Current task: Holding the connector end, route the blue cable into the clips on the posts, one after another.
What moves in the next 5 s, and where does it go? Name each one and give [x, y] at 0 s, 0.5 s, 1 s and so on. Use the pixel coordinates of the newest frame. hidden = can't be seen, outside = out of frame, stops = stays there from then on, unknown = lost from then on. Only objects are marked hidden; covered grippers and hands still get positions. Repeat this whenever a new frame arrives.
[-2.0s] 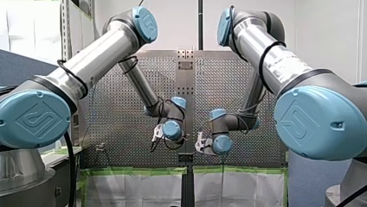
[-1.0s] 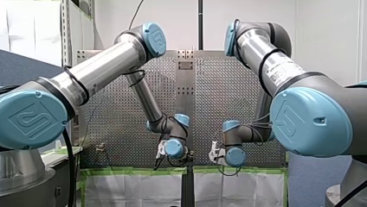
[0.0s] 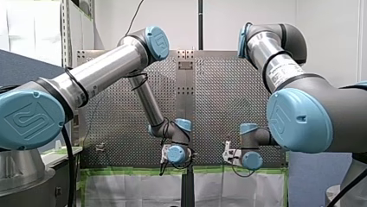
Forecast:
robot's left gripper: [192, 155] [194, 162] [201, 163] [207, 155] [214, 162] [219, 154] [219, 151] [219, 151] [221, 152] [224, 149] [220, 148]
robot's right gripper: [241, 157] [250, 155] [251, 152] [249, 153] [252, 153] [253, 150] [255, 147] [258, 145] [257, 144] stops

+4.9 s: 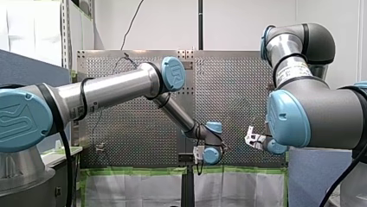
robot's left gripper: [221, 148] [220, 152] [220, 149] [215, 148] [223, 148] [219, 147] [216, 150] [210, 147] [210, 146] [211, 149] [217, 149]
robot's right gripper: [257, 141] [256, 140] [257, 140] [258, 138] [257, 144] [257, 144] [259, 144] [264, 143] [262, 142] stops

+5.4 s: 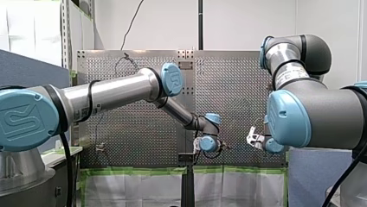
robot's left gripper: [221, 146] [222, 143] [220, 152] [222, 153] [224, 151] [224, 151] [223, 151] [223, 146] [227, 134] [236, 123] [238, 113]

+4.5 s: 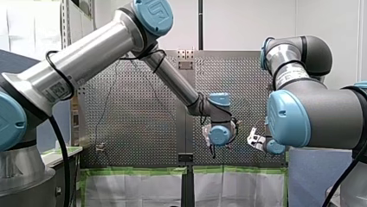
robot's left gripper: [236, 123] [238, 113] [224, 102] [210, 93] [194, 85] [188, 83] [179, 99] [169, 122] [157, 136] [147, 146] [148, 146]
robot's right gripper: [260, 145] [260, 145] [259, 145] [259, 145] [259, 145] [258, 145] [258, 145] [259, 142] [256, 131] [254, 122] [247, 111]

